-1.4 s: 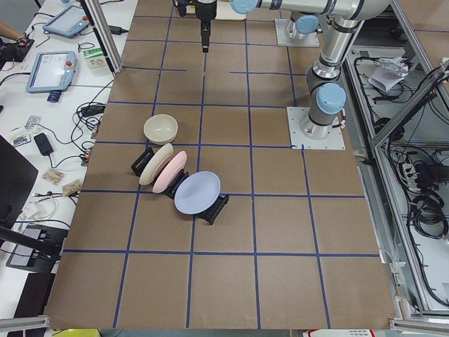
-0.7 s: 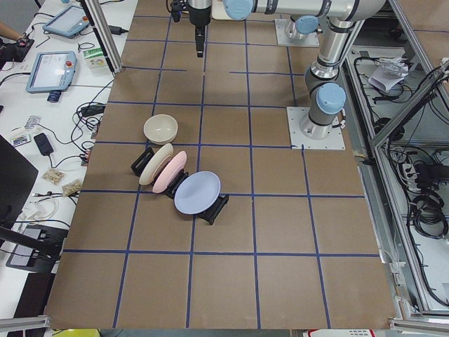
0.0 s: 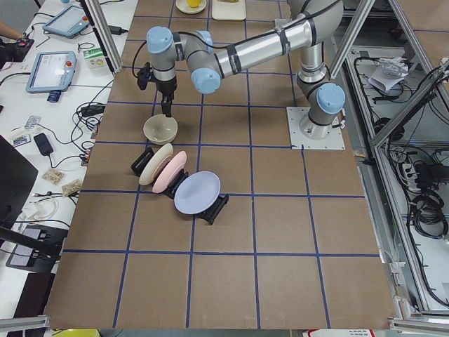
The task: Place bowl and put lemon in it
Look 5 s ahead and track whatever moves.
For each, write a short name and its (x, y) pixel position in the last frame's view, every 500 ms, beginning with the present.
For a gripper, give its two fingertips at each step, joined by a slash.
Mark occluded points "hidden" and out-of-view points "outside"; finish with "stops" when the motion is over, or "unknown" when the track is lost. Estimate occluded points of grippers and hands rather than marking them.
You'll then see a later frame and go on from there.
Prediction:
cream bowl: (161, 129) (161, 129) (161, 129) (161, 129) (161, 129) (161, 124) (163, 109) (164, 94) (176, 79) (191, 65) (197, 62)
right black gripper: (167, 117)/(168, 112) (163, 128)/(164, 123) (159, 139)/(160, 133) (156, 147)/(157, 140) (158, 145)/(159, 140) (160, 138)/(160, 136) (161, 123)/(161, 121) (162, 108)/(162, 105) (176, 93)/(176, 90) (192, 77)/(192, 75) (200, 73)/(200, 71)

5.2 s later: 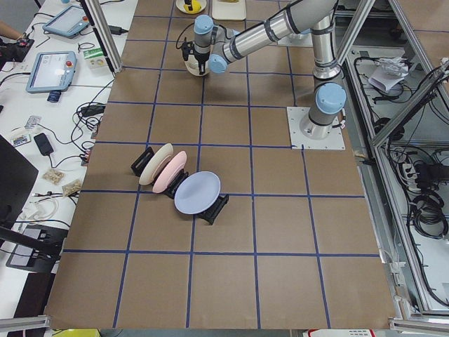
yellow lemon: (192, 6) (192, 20) (192, 34) (194, 45) (196, 54) (199, 63) stops
right black gripper: (202, 74)/(202, 72) (201, 69)/(201, 65) (201, 63)/(201, 59) (202, 59)/(202, 55) (204, 57)/(204, 54) (206, 55)/(206, 52) stops
left black gripper: (190, 11)/(191, 5) (191, 24)/(191, 18) (191, 38)/(192, 32) (192, 49)/(193, 43) (194, 58)/(195, 52) (196, 67)/(196, 60) (197, 68)/(197, 60) (197, 67)/(197, 58) (192, 50)/(193, 43) (188, 33)/(188, 27) (184, 18)/(184, 13)

